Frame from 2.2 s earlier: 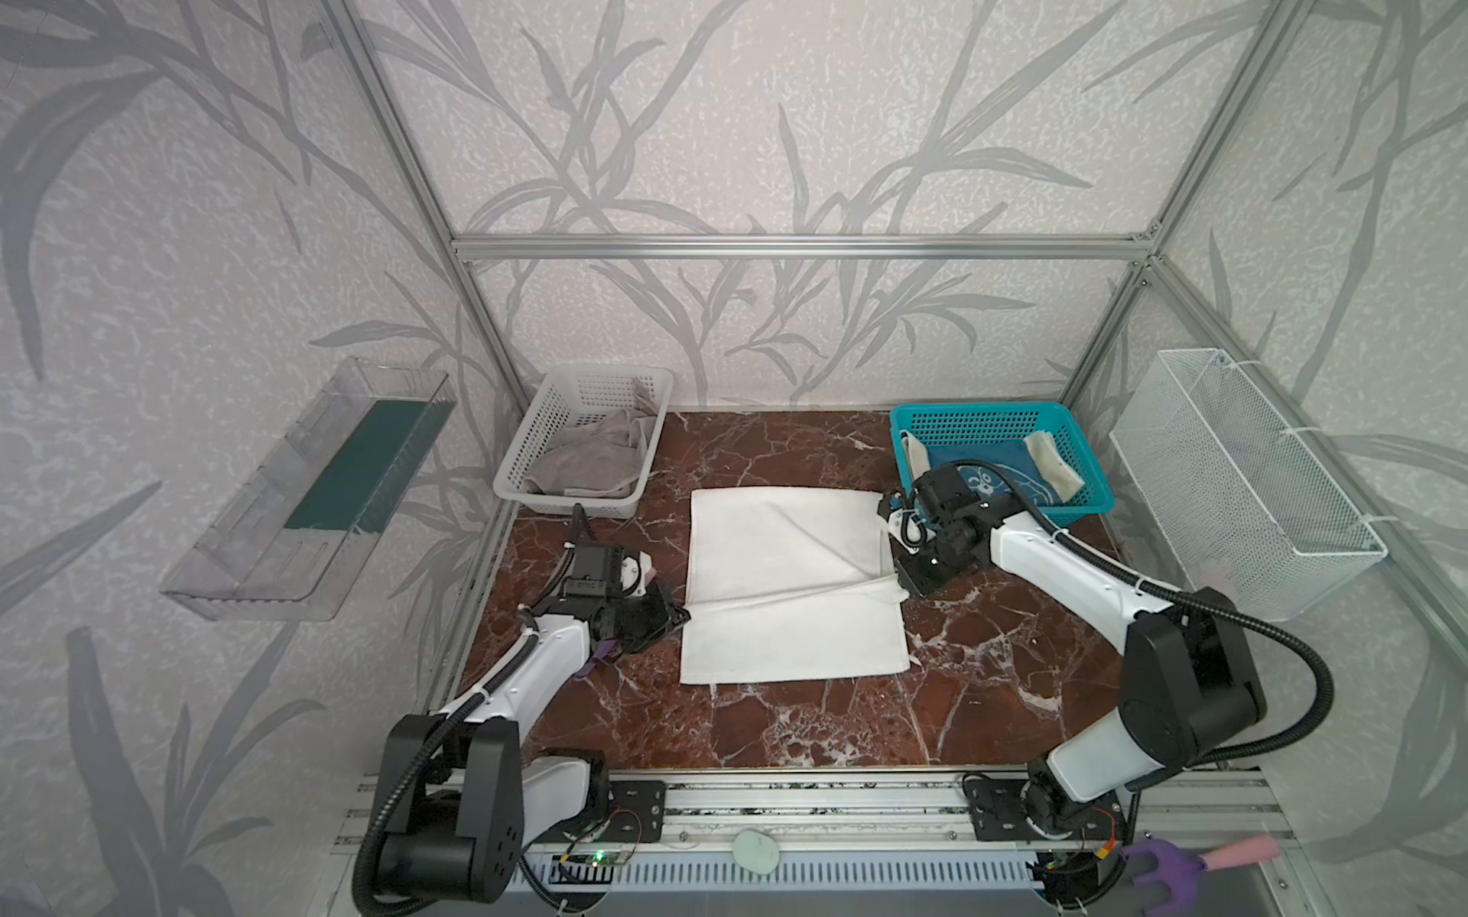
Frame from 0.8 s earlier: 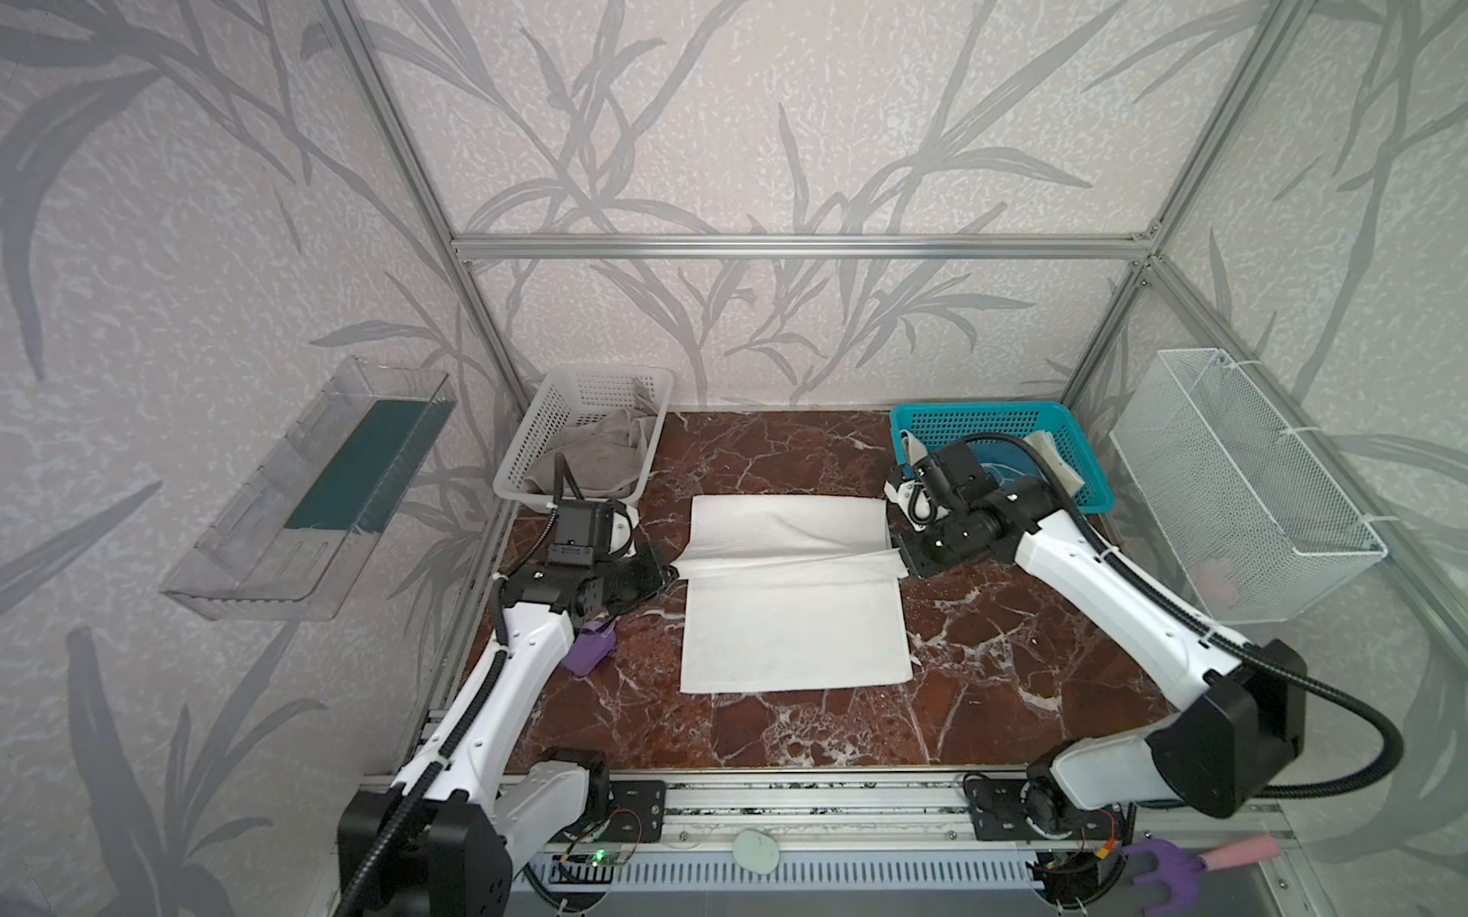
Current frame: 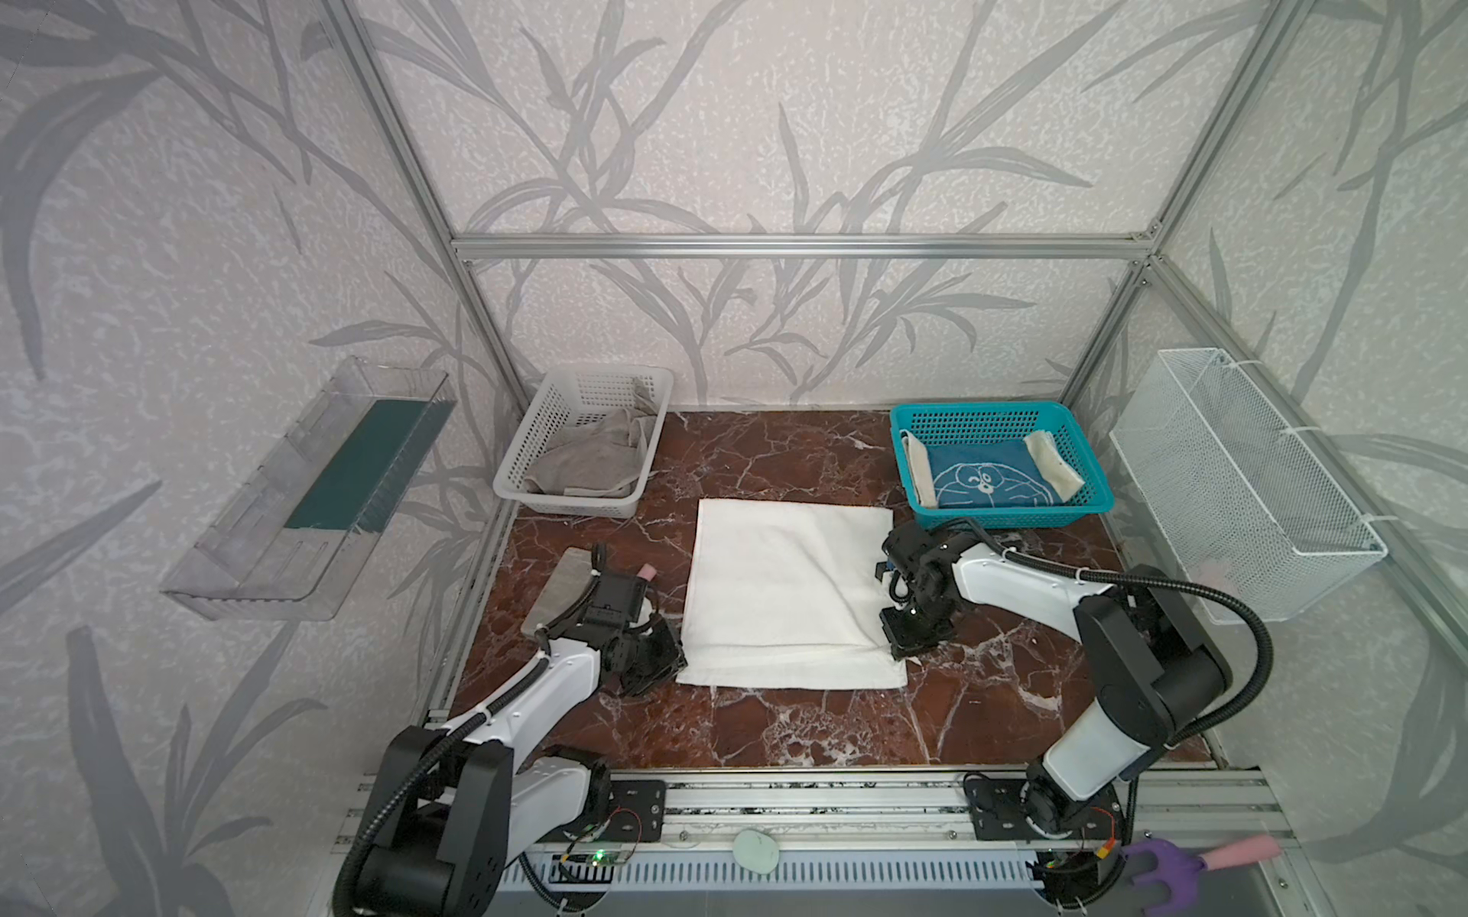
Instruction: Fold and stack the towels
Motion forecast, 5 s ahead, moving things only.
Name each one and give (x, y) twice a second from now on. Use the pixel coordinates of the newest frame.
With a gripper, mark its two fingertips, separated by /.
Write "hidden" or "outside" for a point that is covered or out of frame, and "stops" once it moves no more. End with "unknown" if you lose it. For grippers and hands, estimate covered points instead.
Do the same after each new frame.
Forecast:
white towel: (794, 596) (795, 602) (795, 611) (793, 615) (791, 620) stops
robot's left gripper: (683, 664)/(683, 664) (675, 620)/(675, 620) (680, 678)/(680, 678) (666, 622)/(666, 622) (666, 692)/(666, 692) (646, 671)/(660, 657) (697, 666)/(708, 661) (704, 693)/(716, 690) (665, 581)/(691, 570) (681, 537)/(704, 527) (687, 532)/(702, 525)
robot's right gripper: (897, 656)/(899, 656) (908, 630)/(909, 630) (904, 681)/(905, 681) (904, 626)/(905, 625) (901, 698)/(903, 697) (899, 685)/(930, 676) (881, 703)/(899, 698) (896, 716)/(913, 710) (868, 585)/(886, 580) (872, 544)/(879, 543) (875, 528)/(890, 527)

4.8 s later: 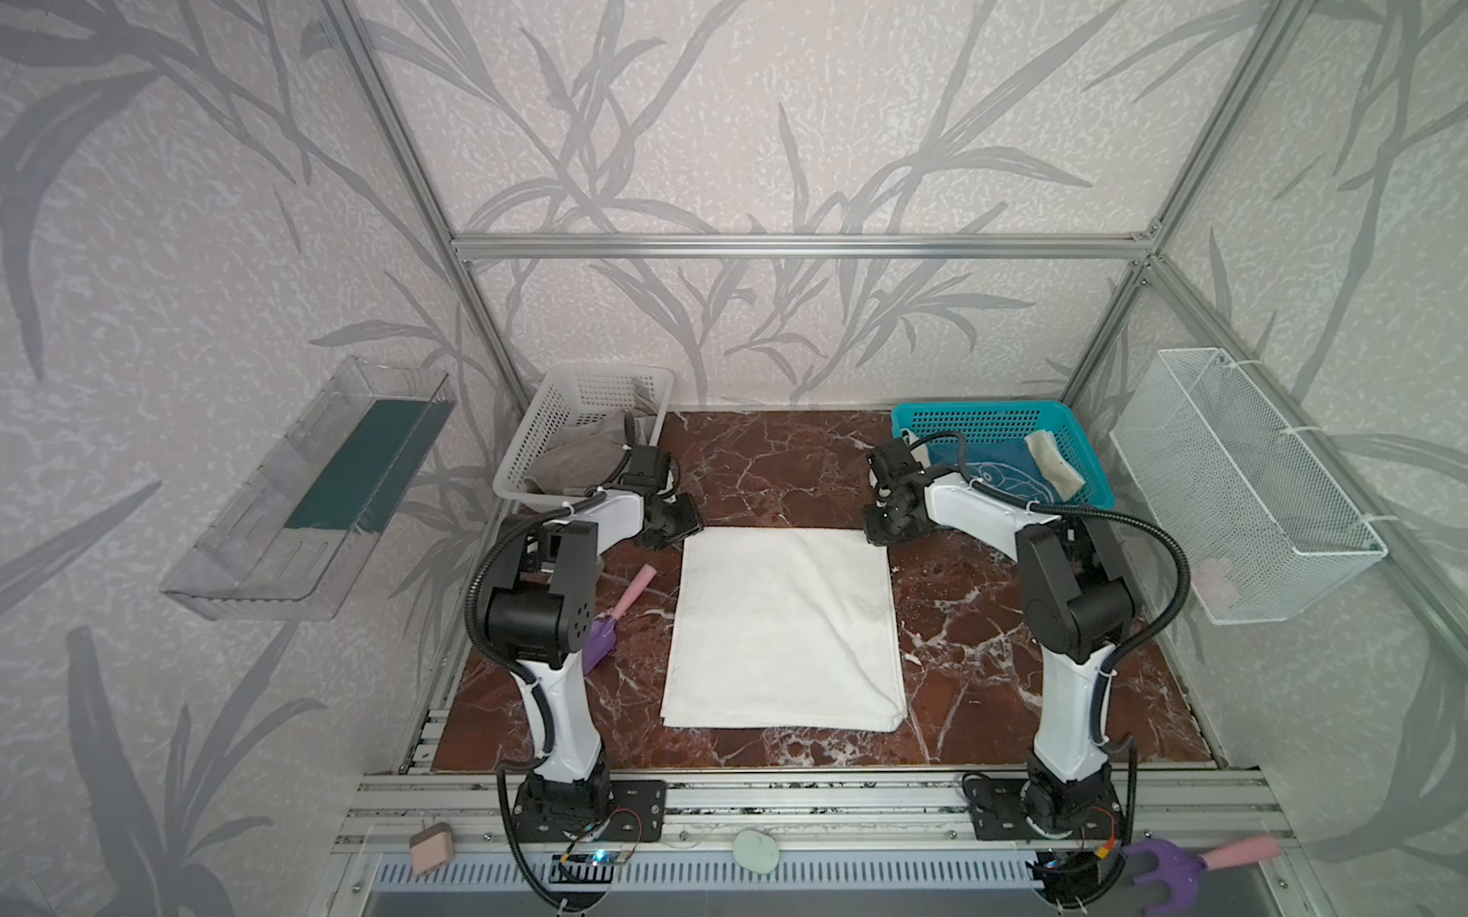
white towel: (784, 628) (784, 628) (784, 628) (783, 617) (799, 569) (817, 553) (812, 608) (784, 601) (784, 575) (787, 599) (786, 604)
robot's left gripper: (684, 532)/(704, 524) (687, 533)/(704, 524) (687, 533)/(704, 525) (687, 524)/(687, 524) (685, 476)/(685, 476) (669, 477)/(669, 477) (658, 508)/(658, 508) (675, 517)/(675, 517) (678, 491)/(678, 491) (677, 577)/(677, 577) (669, 569)/(669, 569)
robot's right gripper: (875, 535)/(886, 534) (871, 528)/(890, 528) (873, 540)/(885, 540) (877, 530)/(878, 530) (912, 492)/(913, 492) (975, 502)/(976, 501) (967, 516)/(968, 515) (883, 512)/(884, 511) (884, 484)/(885, 484) (897, 559)/(898, 559) (899, 565)/(900, 565)

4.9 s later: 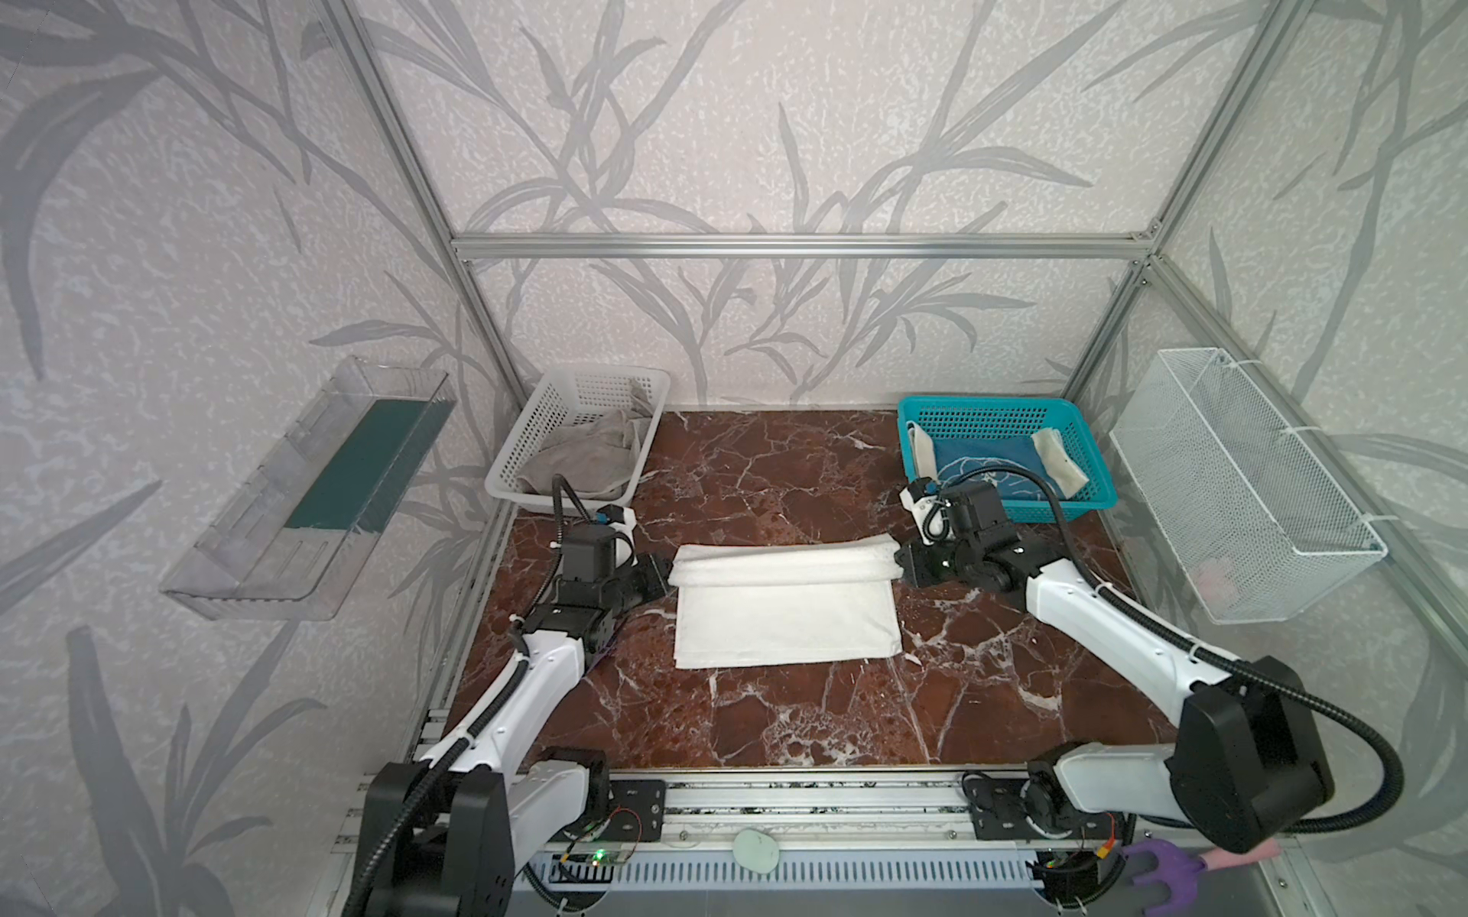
white towel: (787, 603) (784, 612) (786, 614) (787, 614) (787, 614) (788, 614) (788, 615) (786, 617) (806, 594) (886, 501) (875, 484)
teal plastic basket: (1005, 456) (1005, 456) (1005, 456) (1005, 456) (1005, 456) (1005, 456) (1005, 456) (1005, 456) (1005, 456) (1006, 456) (976, 465)
robot's left gripper: (670, 564)/(670, 564) (672, 621)/(672, 621) (668, 624)/(668, 624) (652, 648)/(668, 636) (728, 591)/(741, 587) (811, 620)/(824, 619) (865, 597)/(875, 595) (856, 620)/(862, 619) (845, 617)/(851, 616) (768, 597)/(775, 596) (762, 614)/(770, 612)
robot's right gripper: (898, 559)/(900, 558) (899, 626)/(900, 626) (905, 616)/(906, 616) (902, 635)/(927, 635) (859, 582)/(877, 580) (850, 582)/(868, 586) (887, 559)/(917, 568) (872, 611)/(902, 622) (854, 602)/(856, 603) (930, 445)/(932, 445) (890, 516)/(893, 515)

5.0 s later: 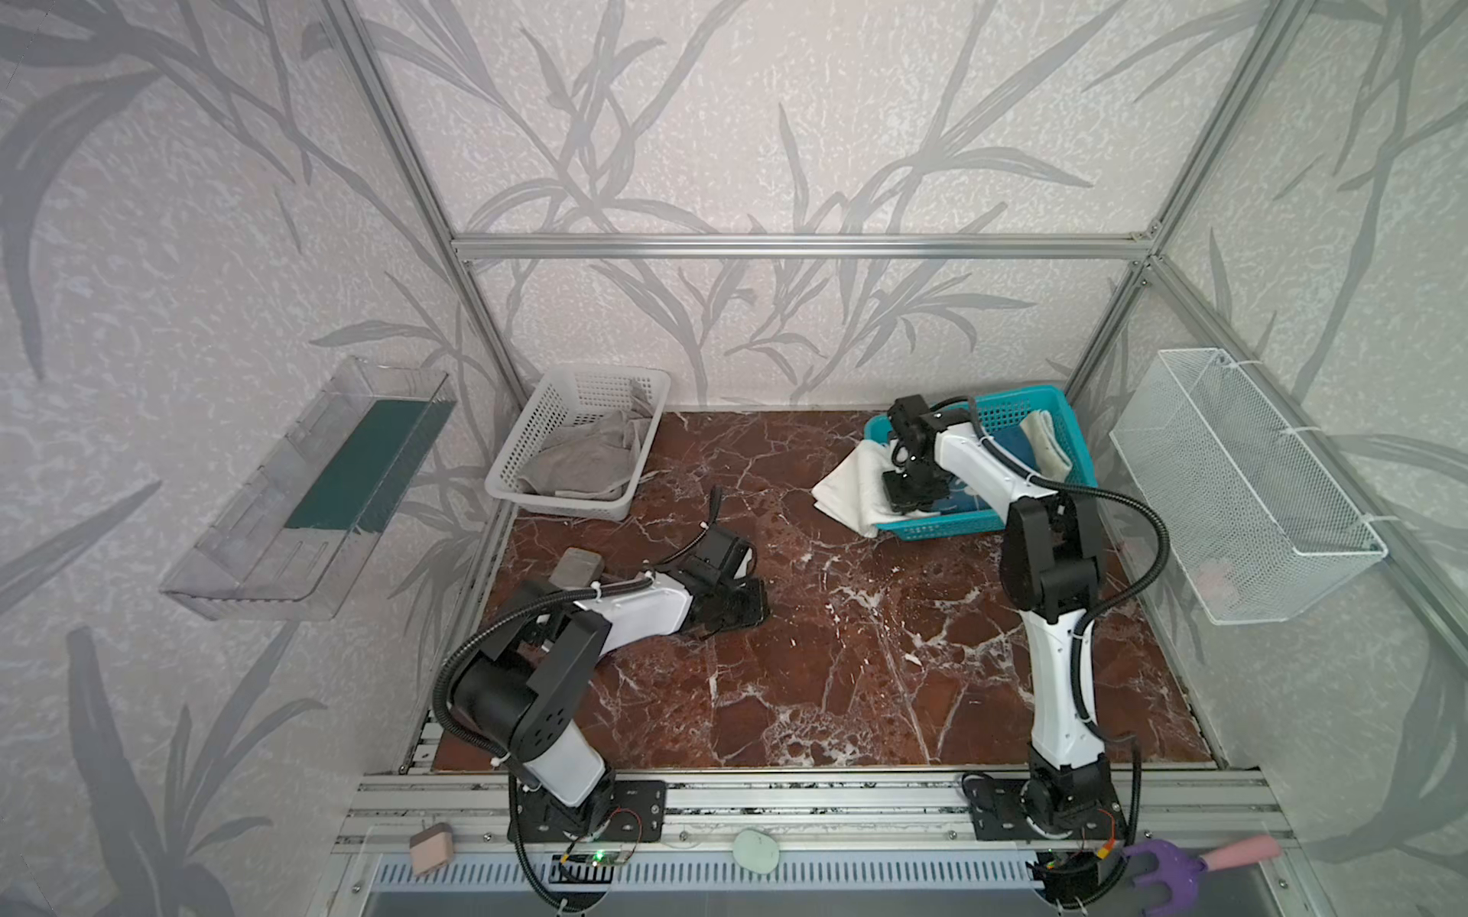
white towel: (878, 484) (820, 490) (812, 487) (842, 470) (856, 507) (856, 507) (890, 507) (898, 508) stops
teal plastic basket: (979, 463) (925, 494) (903, 507) stops
blue patterned towel: (982, 470) (921, 508) (897, 523) (897, 523) (897, 523) (897, 523) (897, 523) (897, 523) hidden hidden hidden
robot's left gripper: (762, 615)/(770, 613) (753, 595)/(761, 594) (737, 594)/(745, 593) (729, 601)/(737, 599) (734, 606)/(742, 604) (735, 608)/(743, 606) (739, 603)/(747, 601) (739, 604)/(747, 602) (740, 604)/(747, 603) (744, 601)/(752, 600) (779, 566)/(787, 564)
robot's right gripper: (900, 511)/(902, 511) (836, 518)/(839, 517) (862, 430)/(865, 429) (891, 445)/(894, 444) (914, 483)/(916, 482) (928, 497)/(931, 497) (951, 490)/(954, 490) (957, 499)/(960, 499) (971, 493)/(1007, 495) (889, 498)/(916, 496) (859, 518)/(865, 518)

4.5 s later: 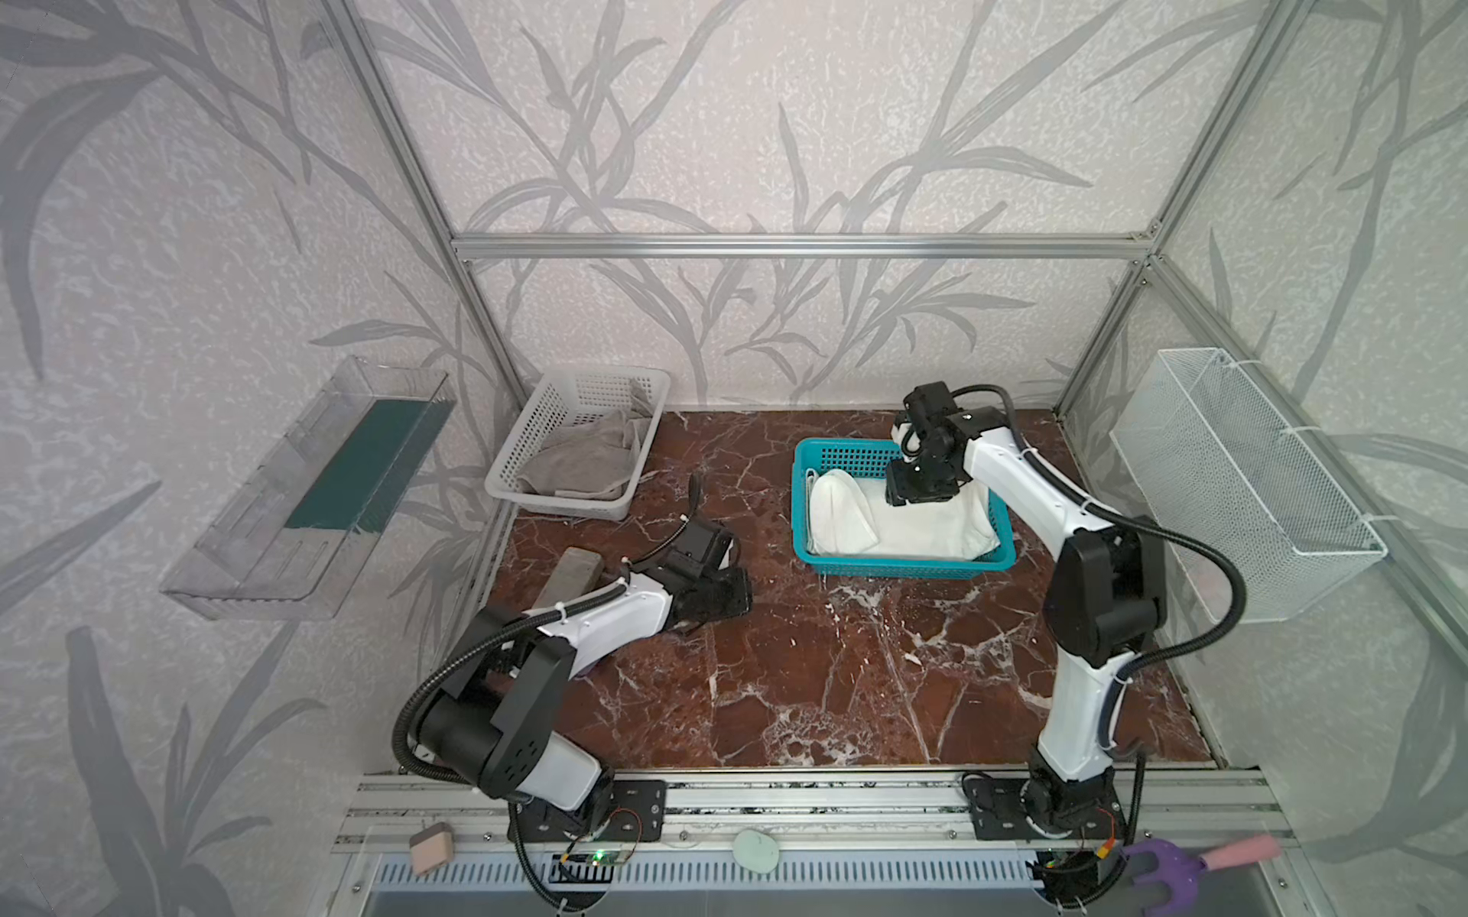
white towel: (901, 516) (901, 516) (901, 516) (901, 516) (901, 516) (901, 516) (906, 514) (926, 507) (944, 496) (958, 489) (959, 488)
teal plastic basket: (901, 507) (901, 507) (901, 507) (901, 507) (901, 507) (901, 507) (907, 505) (930, 498) (948, 489) (960, 484) (961, 484)
robot's left gripper: (744, 601)/(752, 600) (779, 566)/(787, 564) (787, 568)/(794, 566) (791, 560)/(798, 558) (795, 558)/(802, 556) (799, 556)/(806, 554) (803, 556)/(810, 554) (855, 550)/(861, 548) (777, 478)/(795, 474) (625, 399)/(651, 390) (635, 428)/(638, 426)
robot's right gripper: (889, 498)/(916, 496) (858, 518)/(865, 518) (817, 499)/(830, 498) (903, 509)/(918, 513) (840, 522)/(853, 525) (791, 516)/(804, 518) (874, 486)/(889, 490) (843, 483)/(857, 484) (875, 453)/(892, 452) (811, 477)/(830, 471) (798, 488)/(817, 483)

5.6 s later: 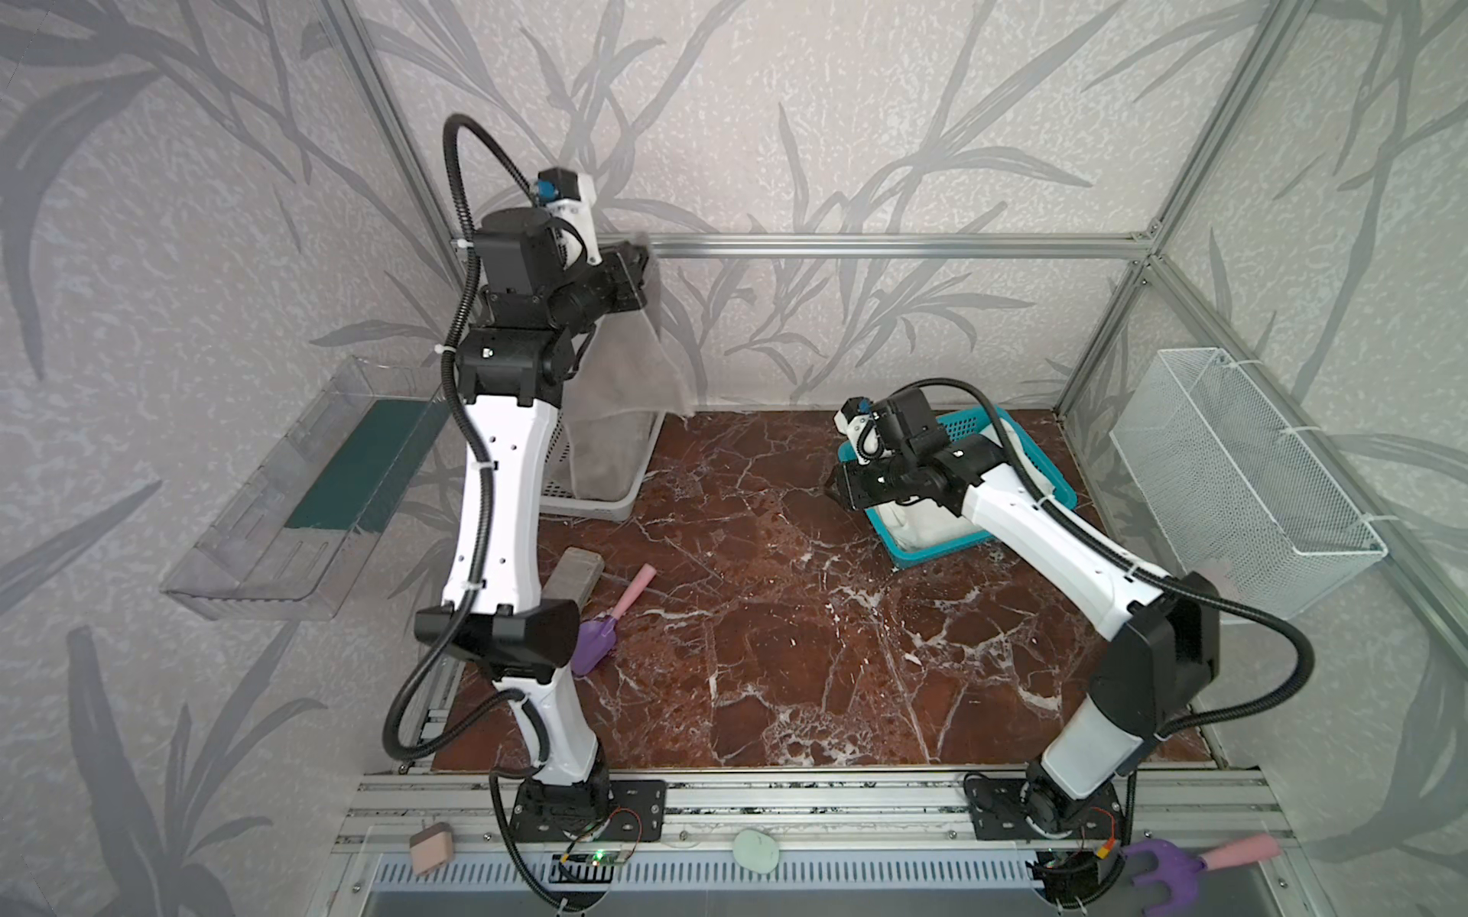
white towel: (959, 488) (959, 488) (959, 481) (978, 463) stops
grey towel: (619, 385) (745, 424) (796, 578) (787, 530) (779, 561) (783, 603) (780, 609) (776, 601) (770, 550) (768, 587) (768, 587)
teal plastic basket: (961, 484) (961, 484) (957, 477) (976, 460) stops
robot's left gripper: (651, 250)/(651, 250) (695, 243)/(695, 243) (738, 474)/(738, 474) (729, 380)/(729, 380) (725, 513)/(725, 513) (738, 598)/(738, 598) (733, 619)/(733, 619) (727, 612)/(727, 612) (762, 608)/(768, 615) (719, 537)/(749, 548) (759, 496)/(785, 495)
robot's right gripper: (825, 490)/(846, 485) (857, 506)/(881, 501) (847, 596)/(869, 591) (878, 558)/(900, 554) (879, 561)/(902, 557) (858, 559)/(882, 554) (843, 528)/(872, 519) (837, 527)/(838, 526) (809, 439)/(810, 438) (856, 590)/(857, 590) (854, 585)/(855, 585)

